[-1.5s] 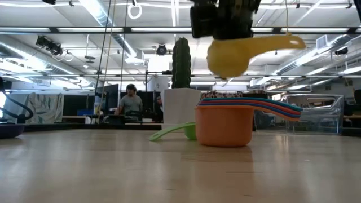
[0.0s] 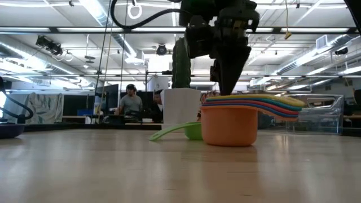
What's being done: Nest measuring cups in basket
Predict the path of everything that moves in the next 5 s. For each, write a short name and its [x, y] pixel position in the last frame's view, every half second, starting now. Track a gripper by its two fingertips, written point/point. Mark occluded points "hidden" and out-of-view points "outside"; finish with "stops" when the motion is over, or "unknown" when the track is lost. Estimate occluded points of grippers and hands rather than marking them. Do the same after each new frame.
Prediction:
robot's left gripper: outside outside [87, 8]/[93, 5] [148, 48]/[152, 47] [186, 56]/[188, 53] [191, 63]/[192, 60] [195, 104]/[196, 103] [205, 111]/[206, 110] [201, 125]/[202, 125] [200, 138]/[200, 138] [203, 116]/[204, 116]
robot's right gripper: [228, 92]/[226, 98] [217, 59]/[216, 64] [227, 17]/[225, 22] outside outside outside stops

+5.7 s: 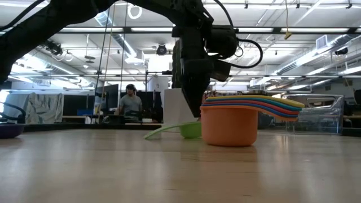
light green measuring cup: [183, 130] [183, 130] [177, 130] [171, 130] [171, 130] [171, 130] [172, 130] [175, 130] [175, 130] [175, 130] [170, 130]
robot's left gripper: [196, 117]/[197, 117] [196, 117]/[196, 117] [198, 117]/[198, 116] [194, 131]/[194, 130] [185, 121]/[185, 120] [179, 119]/[179, 117] [183, 122]/[183, 120] [181, 122]/[181, 120] [182, 111]/[182, 109] [183, 119]/[183, 118] [169, 132]/[169, 131]

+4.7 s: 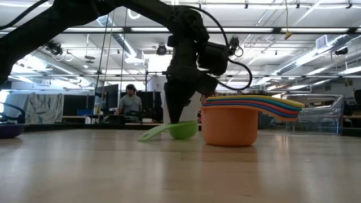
yellow measuring cup: [241, 109] [241, 109] [241, 109] [241, 109] [241, 109] [241, 109] [241, 109] [246, 108] [241, 107] [237, 106] [233, 105]
light green measuring cup: [175, 130] [167, 130] [169, 116] [190, 84] [227, 54] [246, 55] [250, 76] [249, 92] [244, 89] [239, 87] [235, 85]
orange measuring cup: [234, 125] [234, 125] [234, 125] [234, 125] [234, 125] [234, 125] [234, 125] [239, 125] [234, 125] [229, 125] [224, 125]
blue measuring cup: [236, 120] [236, 120] [236, 120] [236, 120] [236, 120] [236, 120] [236, 120] [241, 120] [236, 120] [231, 120] [227, 120]
red measuring cup: [237, 116] [237, 116] [237, 116] [237, 116] [237, 116] [237, 116] [237, 116] [243, 116] [238, 116] [233, 115] [229, 115]
teal measuring cup: [240, 112] [240, 112] [240, 112] [240, 112] [240, 112] [240, 112] [240, 112] [244, 112] [240, 111] [235, 110] [231, 110]
robot's left gripper: [174, 127]/[174, 125] [173, 133]/[173, 132] [173, 133]/[173, 133] [184, 89]/[184, 89] [216, 69]/[218, 69] [221, 69]/[223, 69] [219, 87]/[221, 86] [216, 103]/[218, 103] [214, 102]/[223, 101] [197, 96]/[207, 95] [179, 88]/[189, 87]

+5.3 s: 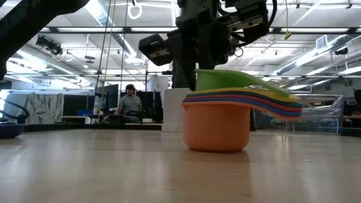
light green measuring cup: [232, 83] [237, 98] stops
robot's left gripper: [191, 89]/[200, 87] [191, 87]/[200, 85] [165, 53]/[172, 51] [168, 27]/[174, 25] outside [53, 24]/[57, 22] [6, 75]/[10, 77] [5, 118]/[8, 120] [7, 127]/[10, 129] [10, 125]/[12, 127] [18, 124]/[20, 125]

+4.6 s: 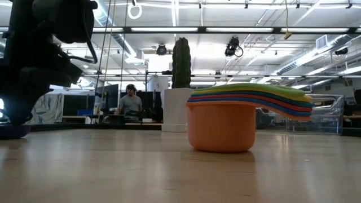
purple measuring cup: [11, 131] [11, 131] [10, 131] [10, 131] [10, 132] [9, 132] [9, 132] [10, 132] [9, 132] [5, 131] [24, 89]
robot's left gripper: [15, 124]/[17, 125] [20, 124]/[22, 125] [24, 125]/[26, 126] [20, 124]/[22, 125] [13, 125]/[16, 126] [7, 126]/[8, 126] [10, 125]/[15, 127] [20, 125]/[27, 127] [13, 126]/[21, 129] [2, 142]/[4, 143] [36, 96]/[38, 96]
robot's right gripper: outside outside outside outside outside outside outside outside outside outside [228, 4]/[228, 6]

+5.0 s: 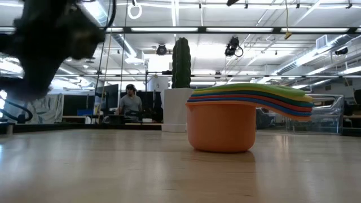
yellow measuring cup: [237, 104] [237, 104] [229, 104] [221, 104] [214, 103] [214, 103] [214, 103] [214, 103] [219, 103] [226, 103] [226, 103]
light green measuring cup: [237, 98] [237, 98] [229, 98] [221, 97] [215, 96] [215, 96] [215, 96] [215, 96] [220, 96] [227, 96] [227, 96]
purple measuring cup: [24, 89] [122, 24] [156, 47] [190, 70] [217, 88] [217, 88] [217, 88] [217, 88] [222, 88] [230, 89] [230, 89]
orange measuring cup: [228, 126] [228, 126] [222, 126] [215, 127] [210, 127] [210, 127] [210, 127] [210, 127] [212, 127] stops
blue measuring cup: [230, 120] [230, 120] [223, 120] [217, 120] [212, 120] [212, 120] [212, 120] [212, 120] [214, 120] [218, 120] [218, 120]
red measuring cup: [232, 114] [232, 114] [225, 114] [218, 114] [212, 114] [212, 114] [212, 114] [212, 114] [215, 114] [221, 114] [221, 114]
teal measuring cup: [235, 109] [235, 109] [227, 109] [219, 109] [213, 109] [213, 109] [213, 109] [213, 109] [217, 109] [223, 108] [223, 108]
robot's left gripper: [36, 96]/[38, 96] [138, 25]/[140, 24] [239, 58]/[241, 57] [223, 82]/[229, 80] [219, 78]/[235, 74] [186, 17]/[200, 10] [139, 9]/[155, 1] [148, 59]/[170, 50] [180, 106]/[200, 102] [143, 91]/[158, 90] outside
robot's right gripper: [228, 4]/[228, 6] [244, 5]/[244, 4] outside outside outside outside [279, 31]/[277, 37] [287, 50]/[284, 60] [301, 50]/[295, 61] [303, 40]/[295, 51] [264, 20]/[258, 28]

